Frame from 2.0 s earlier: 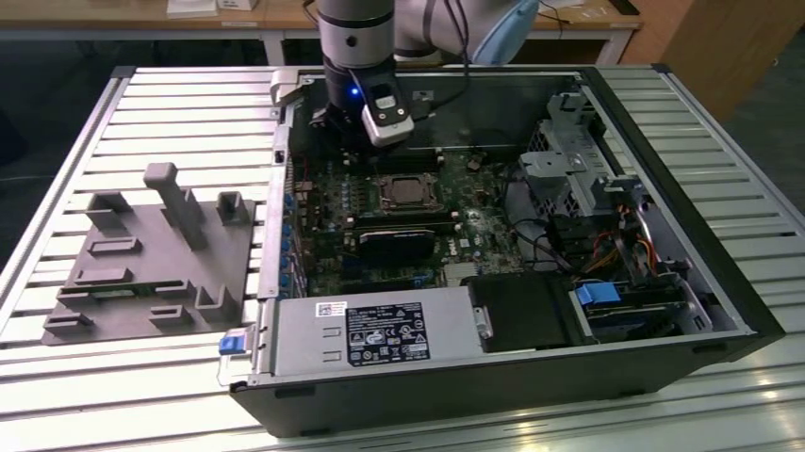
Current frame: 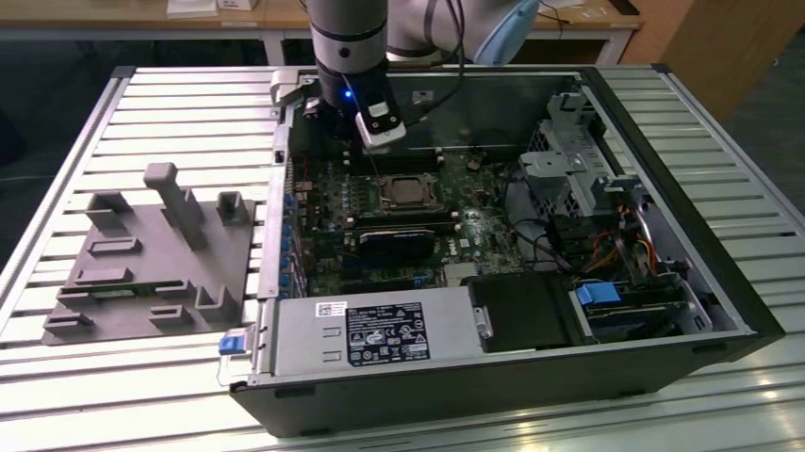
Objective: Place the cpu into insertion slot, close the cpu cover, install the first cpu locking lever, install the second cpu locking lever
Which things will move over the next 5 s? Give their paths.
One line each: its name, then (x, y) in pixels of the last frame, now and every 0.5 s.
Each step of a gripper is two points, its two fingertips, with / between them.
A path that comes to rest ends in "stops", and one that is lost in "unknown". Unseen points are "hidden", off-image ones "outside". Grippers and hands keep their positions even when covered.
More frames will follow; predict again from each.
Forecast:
first metal CPU locking lever: (374, 163) (374, 163) (375, 163) (376, 162) (381, 161) (401, 166) stops
gripper: (361, 160)/(361, 160) (360, 157)/(360, 157) (363, 157)/(363, 157) (369, 157)/(369, 157) (377, 156)/(377, 156) (384, 156)/(384, 156) (388, 156)/(388, 156) (392, 157)/(392, 157) (398, 156)/(398, 156) (403, 157)/(403, 157) (406, 158)/(406, 158)

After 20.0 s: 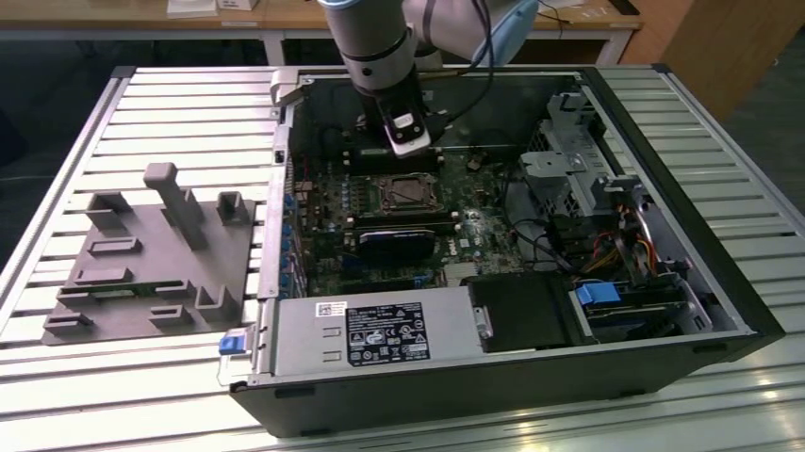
gripper: (413, 165)/(413, 165) (406, 169)/(406, 169) (403, 172)/(403, 172) (402, 175)/(402, 175) (403, 179)/(403, 179) (404, 183)/(403, 183) (404, 187)/(404, 187) (405, 191)/(405, 191) (407, 192)/(407, 192) stops

